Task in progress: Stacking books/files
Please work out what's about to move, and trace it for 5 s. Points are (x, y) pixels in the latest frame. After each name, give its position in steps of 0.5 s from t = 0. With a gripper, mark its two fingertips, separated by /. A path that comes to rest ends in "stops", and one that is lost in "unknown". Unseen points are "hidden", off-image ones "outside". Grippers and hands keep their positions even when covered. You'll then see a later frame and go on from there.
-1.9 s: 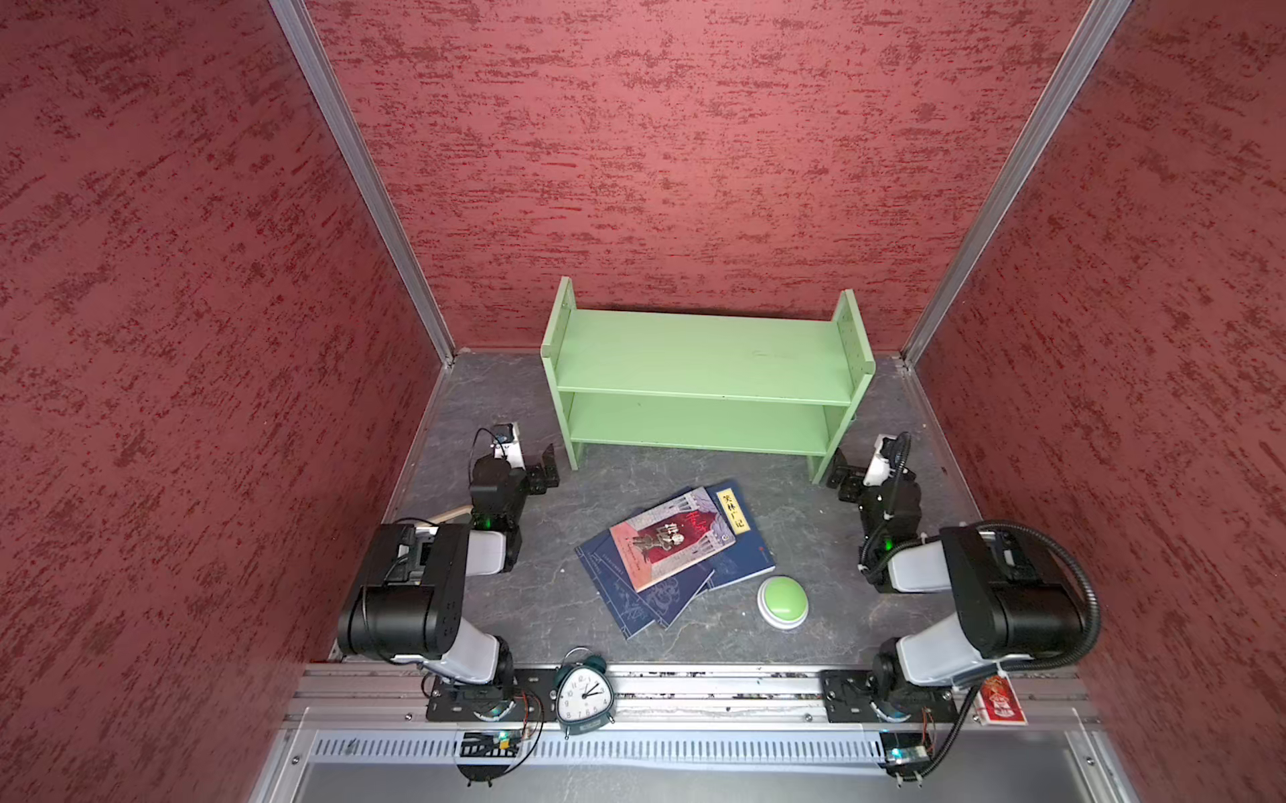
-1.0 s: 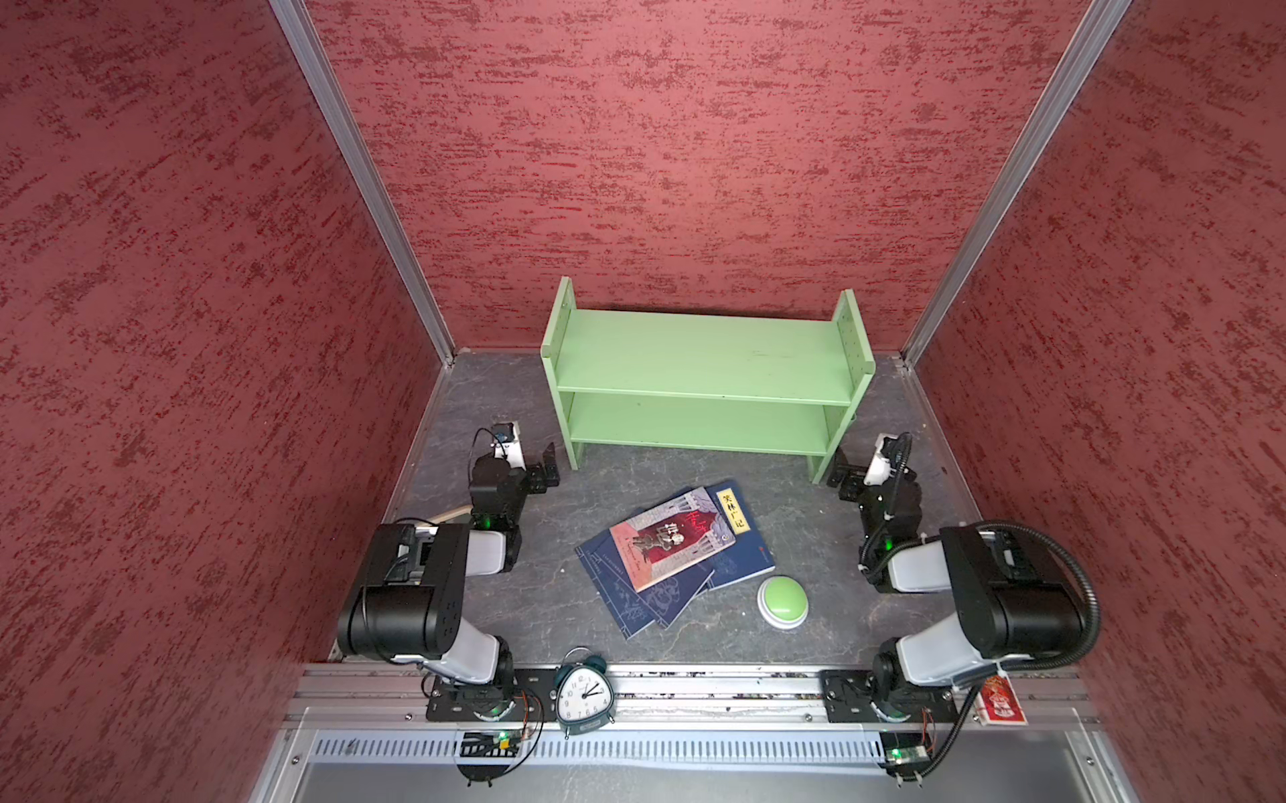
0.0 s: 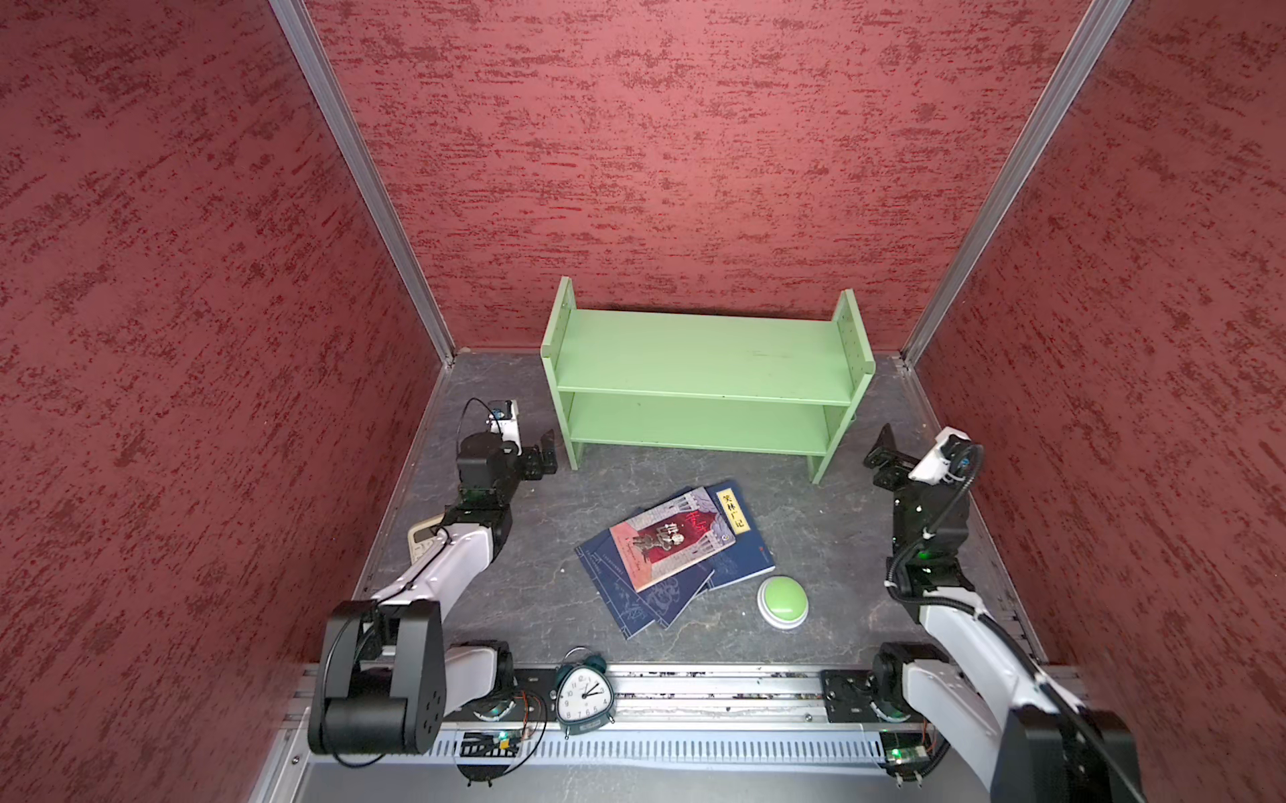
robot's left gripper: (503, 434)/(552, 433) (538, 478)/(581, 498) (614, 515)/(645, 553) (625, 513)/(666, 542) (607, 500)/(648, 524) (615, 512)/(656, 531) stops
robot's right gripper: (886, 426)/(937, 446) (847, 437)/(891, 457) (730, 516)/(771, 516) (711, 558)/(750, 565) (706, 547)/(742, 559) (709, 537)/(739, 552) (706, 532)/(731, 546) (703, 531)/(727, 543) (702, 527)/(720, 537) (712, 529)/(719, 533) (719, 521)/(721, 522)

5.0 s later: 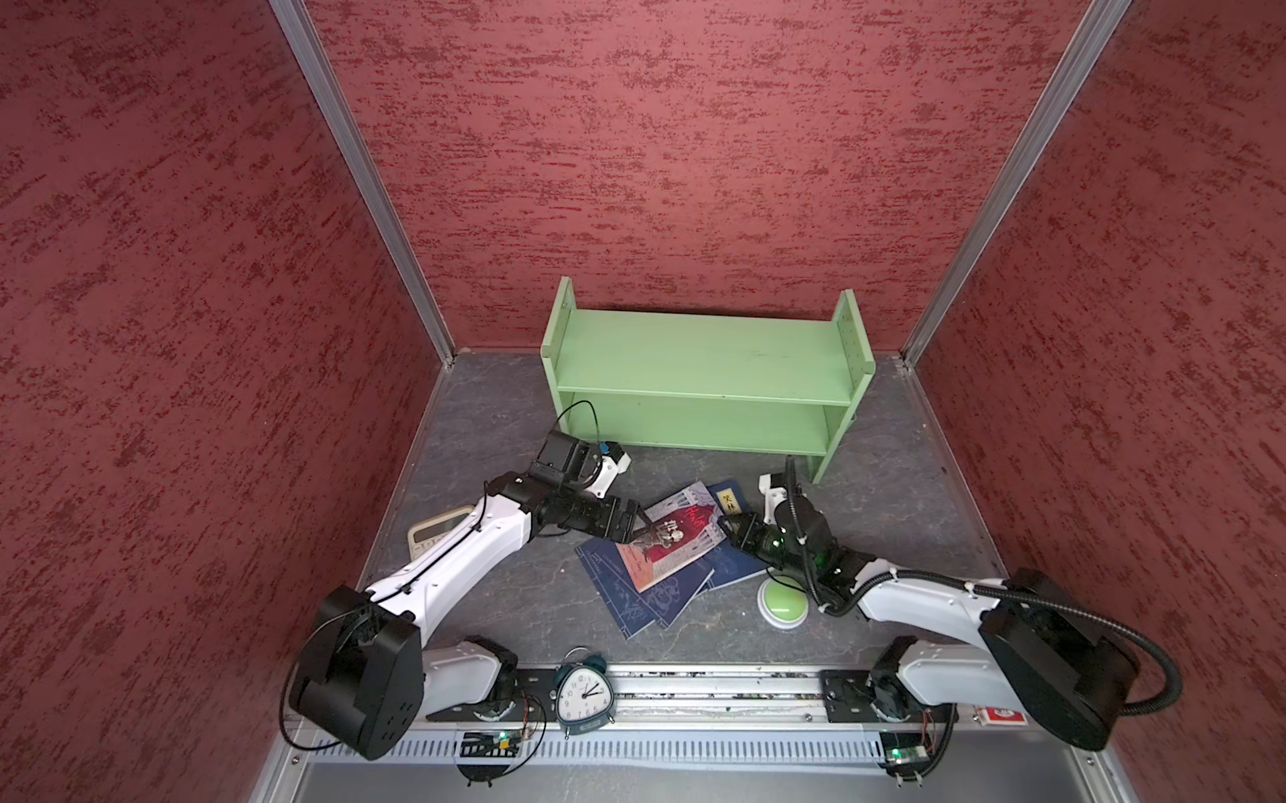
pink and red illustrated book: (671, 534) (671, 536) (671, 538) (668, 536) (667, 532) (672, 548) (663, 564) (647, 560) (641, 558) (635, 531) (629, 512)
robot's left gripper: (611, 516)/(650, 527) (612, 514)/(650, 525) (620, 518)/(659, 530) (619, 513)/(657, 523) (616, 507)/(653, 517) (616, 500)/(651, 507) (630, 509)/(657, 511) (645, 522)/(659, 524) (650, 525)/(651, 525) (641, 503)/(642, 504) (627, 479)/(628, 479)
robot's right gripper: (719, 521)/(721, 522) (710, 527)/(725, 536) (704, 528)/(718, 537) (707, 529)/(710, 531) (709, 522)/(710, 523) (716, 532)/(717, 532) (706, 540)/(706, 540) (692, 532)/(693, 532) (687, 528)/(687, 528) (691, 516)/(695, 518) (712, 521)/(713, 527)

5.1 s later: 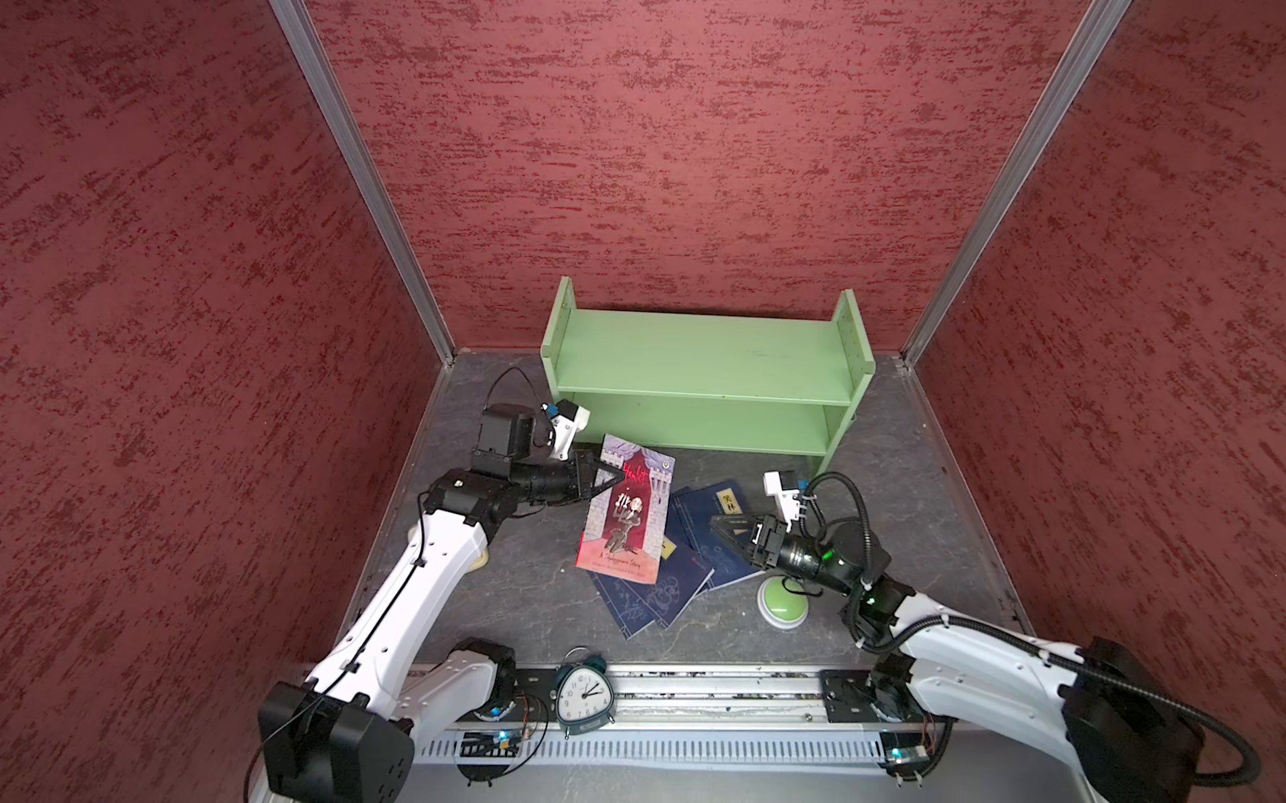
pink and red illustrated book: (627, 508) (621, 504) (623, 487) (625, 474) (625, 476) (627, 482) (629, 482) (637, 477) (637, 470) (639, 475) (635, 461)
robot's left gripper: (620, 476)/(622, 476) (603, 478)/(604, 477) (603, 464)/(605, 462) (603, 451)/(605, 449) (604, 454)/(606, 452) (604, 463)/(606, 461) (603, 468)/(605, 464) (597, 489)/(613, 462) (608, 489)/(621, 466) (623, 476)/(624, 474) (620, 458)/(620, 456)
robot's right gripper: (709, 521)/(710, 529) (691, 535)/(695, 551) (677, 547)/(682, 565) (659, 539)/(662, 559) (646, 526)/(646, 541) (646, 521)/(646, 530) (647, 523)/(647, 523) (657, 513)/(658, 514) (665, 506)/(665, 506) (668, 505)/(669, 508) (678, 488)/(680, 499)

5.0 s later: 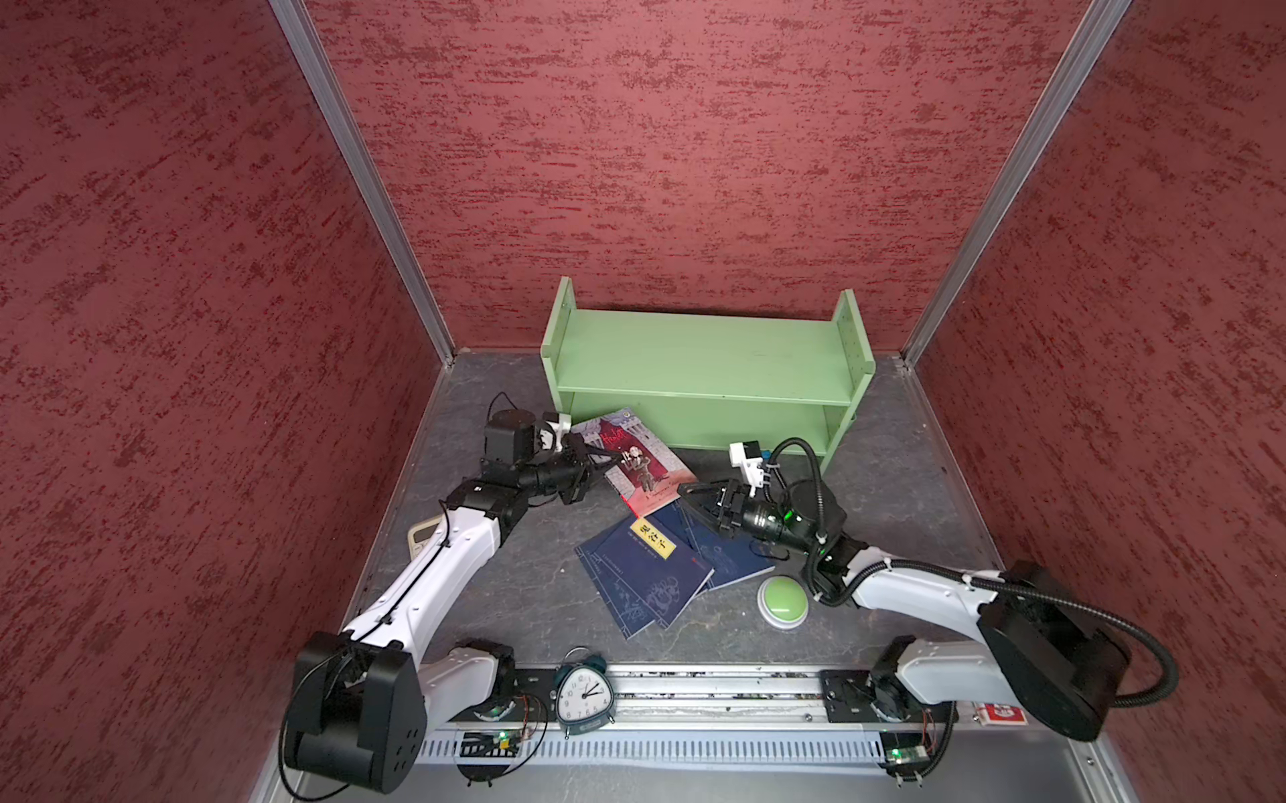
pink and red illustrated book: (635, 462) (631, 455) (627, 450) (628, 451) (632, 448) (635, 443) (635, 439) stops
robot's left gripper: (620, 459)/(621, 457) (616, 450)/(617, 448) (613, 448)/(614, 446) (611, 451)/(612, 449) (600, 470)/(613, 441) (588, 487)/(605, 457) (588, 482)/(606, 453) (598, 478)/(617, 452) (609, 471)/(628, 450) (620, 469)/(638, 451) (629, 466)/(644, 452)
robot's right gripper: (678, 489)/(680, 500) (663, 495)/(666, 510) (652, 482)/(652, 494) (647, 485)/(647, 485) (651, 480)/(651, 481) (663, 471)/(664, 472) (661, 466)/(662, 467) (659, 459)/(660, 460) (661, 455)/(662, 456) stops

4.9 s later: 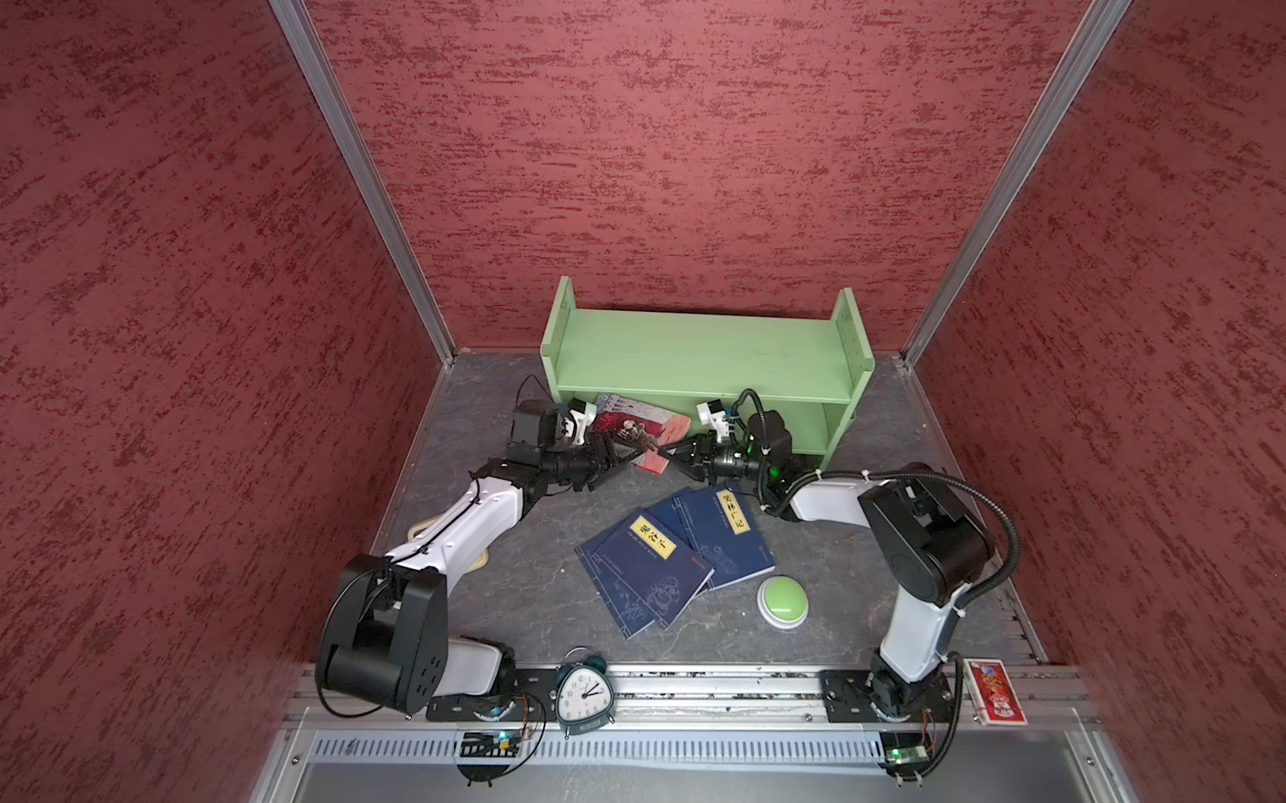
robot's left gripper: (627, 465)/(643, 450) (629, 464)/(645, 450) (633, 459)/(649, 446) (635, 456)/(650, 443) (636, 455)/(651, 442) (617, 459)/(632, 442) (599, 441)/(612, 424) (598, 464)/(614, 449) (591, 480)/(606, 463) stops

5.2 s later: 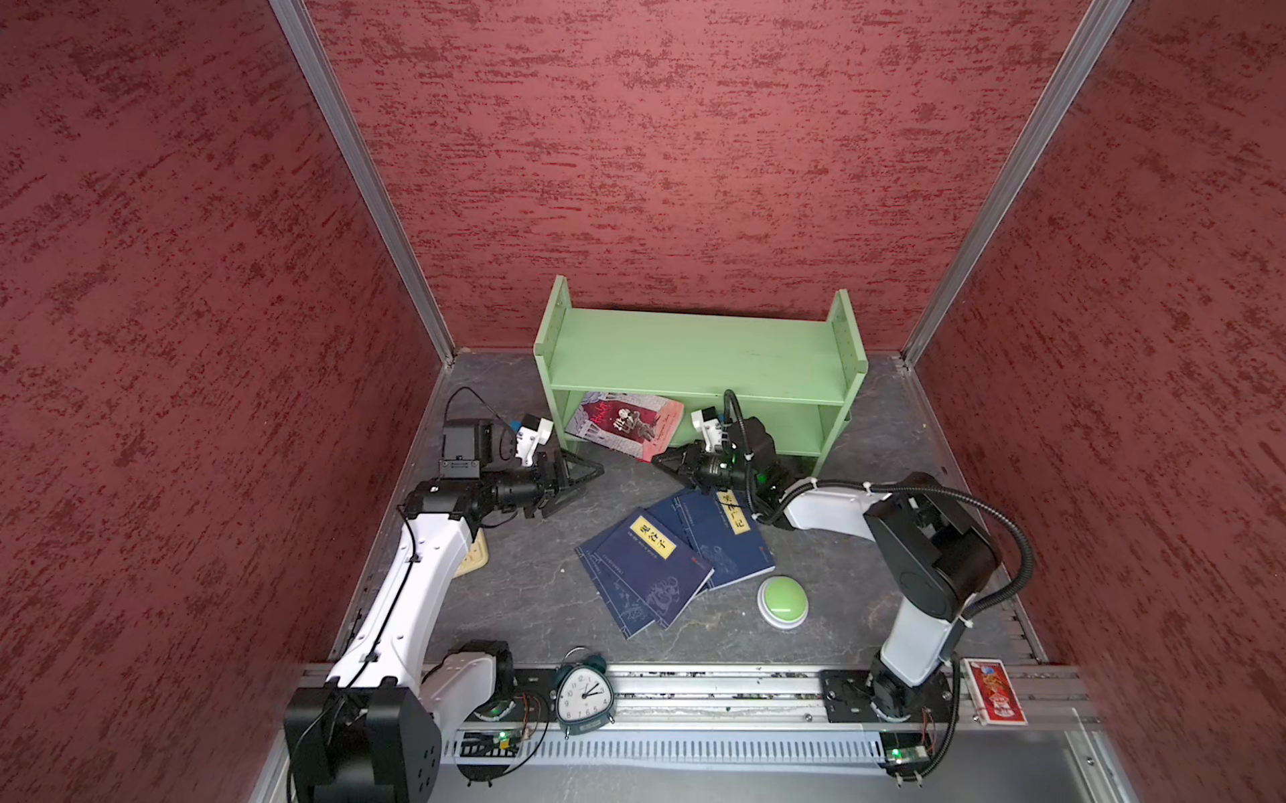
robot's left gripper: (586, 488)/(602, 470) (585, 487)/(601, 469) (571, 475)/(591, 463) (547, 474)/(574, 457) (544, 468)/(570, 448) (546, 457)/(569, 435) stops
robot's right gripper: (654, 459)/(655, 460) (655, 455)/(661, 463) (672, 461)/(679, 471) (661, 477)/(667, 488) (640, 478)/(645, 489) (630, 455)/(633, 465) (633, 462)/(638, 472) (637, 461)/(640, 468) (640, 453)/(643, 461) stops

